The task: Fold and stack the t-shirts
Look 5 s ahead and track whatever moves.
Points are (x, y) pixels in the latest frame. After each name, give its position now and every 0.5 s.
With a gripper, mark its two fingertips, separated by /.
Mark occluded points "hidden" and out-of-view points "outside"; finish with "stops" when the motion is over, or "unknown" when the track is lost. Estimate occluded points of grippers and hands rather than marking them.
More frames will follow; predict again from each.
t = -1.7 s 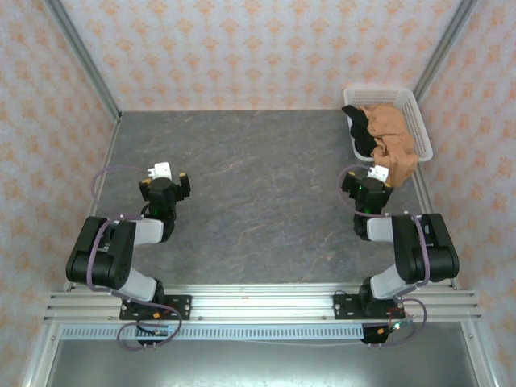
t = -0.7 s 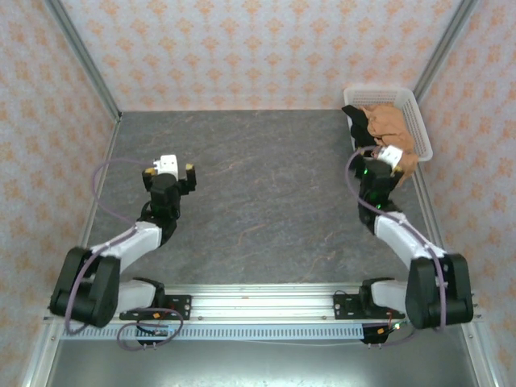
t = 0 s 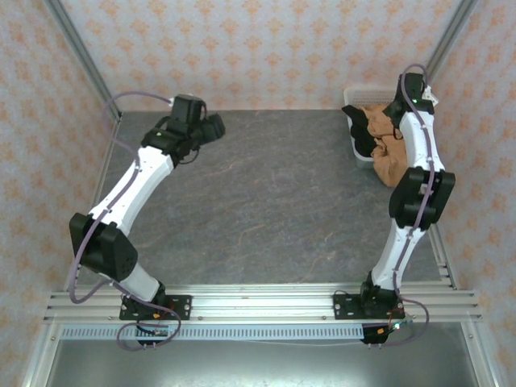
orange printed t-shirt: (393, 143) (392, 142) (388, 133) (372, 119) (319, 143) (266, 166) (239, 177) (230, 180) (222, 182) stops
robot's left gripper: (194, 132)/(216, 124) (212, 149)/(231, 144) (209, 148)/(225, 144) (200, 150)/(216, 146) (177, 144)/(197, 137) (171, 176)/(193, 170) (229, 200)/(253, 204) (243, 193)/(253, 194) (169, 203)/(185, 200) (210, 212)/(233, 211) (225, 214)/(227, 214)
robot's right gripper: (396, 113)/(414, 130) (390, 140)/(393, 143) (410, 104)/(411, 104) (399, 18)/(400, 18) (293, 42)/(293, 42) (225, 157)/(238, 162) (291, 164)/(305, 174) (287, 167)/(299, 174) (282, 171)/(294, 177) (268, 161)/(282, 166) (270, 162)/(271, 162)

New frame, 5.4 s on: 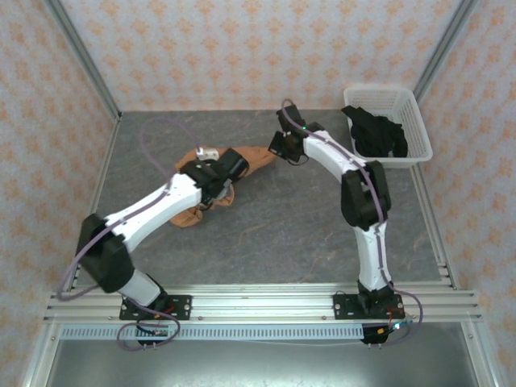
orange printed t-shirt: (219, 177) (235, 154) (238, 163) (253, 173) (244, 189) (242, 192) (242, 192) (243, 191) stops
robot's left gripper: (207, 185)/(207, 185) (169, 142)/(170, 142) (151, 119)/(151, 119) (180, 110)/(193, 104) (158, 192)/(175, 186) (152, 251)/(168, 243) (166, 250)/(176, 244) (165, 236)/(166, 236) (160, 235)/(160, 235) (159, 231)/(159, 231) (160, 227)/(160, 227)
robot's right gripper: (277, 152)/(277, 152) (294, 100)/(295, 100) (343, 85)/(344, 85) (299, 98)/(308, 104) (307, 151)/(317, 158) (305, 220)/(317, 229) (309, 231)/(320, 240) (307, 243)/(318, 254) (302, 249)/(310, 258) (316, 232)/(316, 233) (320, 230)/(321, 230)

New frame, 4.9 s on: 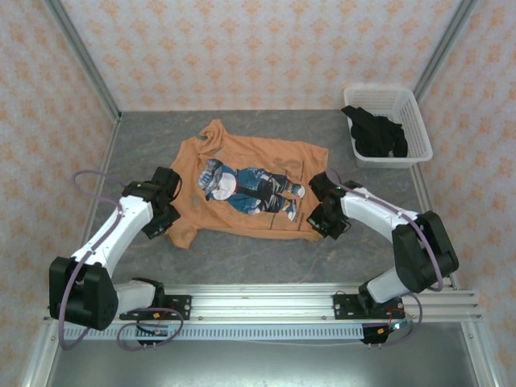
robot's right gripper: (320, 233)/(320, 233) (318, 228)/(324, 233) (320, 223)/(328, 232) (318, 216)/(324, 221) (323, 219)/(323, 219) (326, 209)/(326, 210) (328, 197)/(329, 197) (327, 194)/(337, 201) (326, 230)/(331, 245) (315, 230)/(317, 245) (314, 241)/(315, 245)

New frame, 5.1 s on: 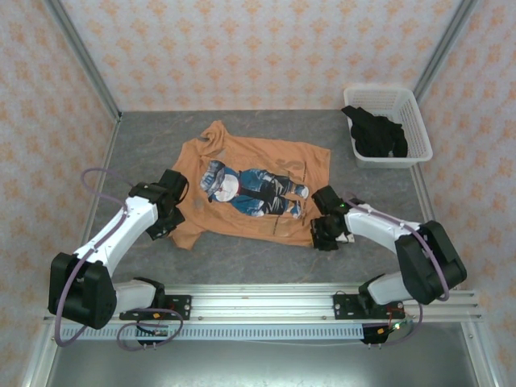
orange printed t-shirt: (246, 187) (245, 165) (239, 145) (235, 163) (224, 99) (225, 103) (244, 169) (253, 185) (253, 194) stops
robot's left gripper: (164, 229)/(164, 229) (163, 181)/(163, 181) (112, 133)/(112, 133) (121, 57)/(121, 57) (109, 13)/(110, 12) (155, 119)/(155, 119) (193, 229)/(193, 229) (173, 252)/(173, 251) (177, 258)/(177, 257) (177, 263)/(177, 262) (177, 265)/(177, 264)
robot's right gripper: (315, 242)/(315, 243) (324, 162)/(324, 162) (347, 111)/(347, 111) (323, 70)/(323, 70) (338, 21)/(338, 21) (327, 92)/(327, 92) (333, 195)/(333, 195) (340, 225)/(340, 225) (344, 237)/(345, 239) (346, 239)/(353, 249) (345, 241)/(350, 253)

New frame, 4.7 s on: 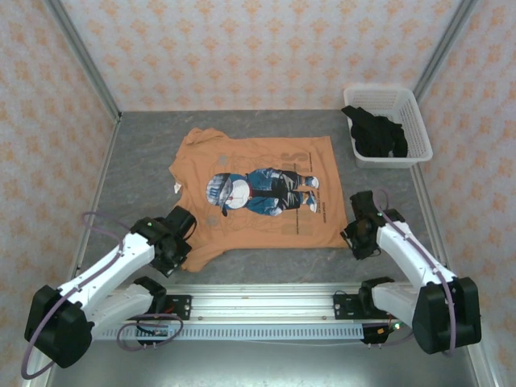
orange printed t-shirt: (254, 195) (254, 195) (254, 193) (254, 184) (254, 181) stops
robot's left gripper: (177, 263)/(177, 263) (177, 265)/(178, 265) (179, 247)/(180, 247) (181, 209)/(181, 209) (181, 191)/(181, 191) (183, 179)/(184, 178) (179, 176)/(192, 173) (153, 221)/(164, 213) (166, 226)/(174, 216) (170, 223)/(176, 214) (170, 220)/(171, 219)
robot's right gripper: (348, 240)/(355, 251) (343, 239)/(348, 249) (346, 238)/(347, 238) (345, 215)/(346, 215) (343, 207)/(343, 208) (341, 199)/(341, 199) (335, 192)/(340, 198) (342, 195)/(349, 206) (335, 209)/(342, 218) (334, 211)/(341, 219) (340, 217)/(340, 218)

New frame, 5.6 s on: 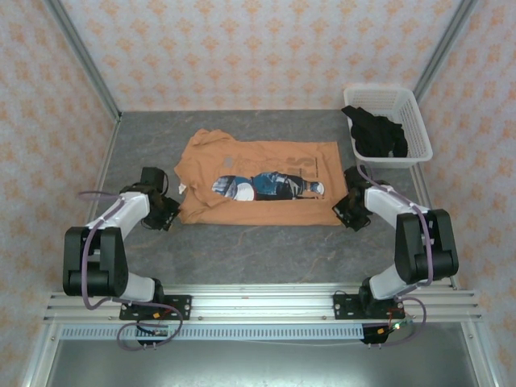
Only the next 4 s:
orange printed t-shirt: (259, 181) (260, 183) (260, 184) (256, 188) stops
robot's left gripper: (170, 224)/(174, 217) (176, 219)/(181, 211) (181, 218)/(184, 215) (169, 223)/(169, 223) (159, 226)/(170, 218) (195, 221)/(206, 209) (205, 220)/(207, 218) (219, 200)/(219, 200) (222, 195)/(224, 195)
robot's right gripper: (344, 222)/(344, 222) (346, 224)/(347, 224) (346, 224)/(346, 224) (347, 225)/(347, 226) (341, 224)/(348, 231) (318, 193)/(328, 204) stops

